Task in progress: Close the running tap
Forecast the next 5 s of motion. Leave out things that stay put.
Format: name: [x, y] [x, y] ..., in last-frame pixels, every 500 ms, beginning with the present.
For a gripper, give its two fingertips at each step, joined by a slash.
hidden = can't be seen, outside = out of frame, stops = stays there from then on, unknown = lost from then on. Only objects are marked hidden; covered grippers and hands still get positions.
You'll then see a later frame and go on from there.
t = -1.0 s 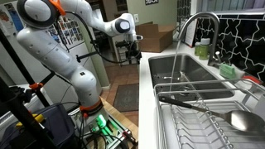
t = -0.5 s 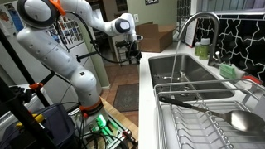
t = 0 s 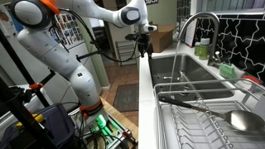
gripper: [150, 60]/[143, 58] [157, 61]/[151, 57] [173, 57]/[168, 52] [195, 53]/[188, 48] [201, 53]/[193, 48] [211, 55]/[205, 50] [219, 59]/[213, 51] [220, 56]/[213, 48] [220, 57]/[212, 49] [219, 56]/[210, 49] [218, 54]/[208, 48]

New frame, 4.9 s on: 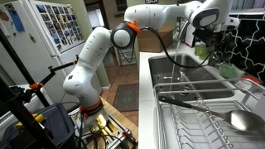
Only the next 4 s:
gripper: [218, 55]/[208, 48] [215, 54]/[205, 47] [215, 54]/[205, 47] [220, 55]/[209, 48] [200, 55]/[193, 47] [182, 47]/[177, 39] [179, 45]/[174, 37] [178, 33]/[170, 25] [182, 27]/[175, 20]

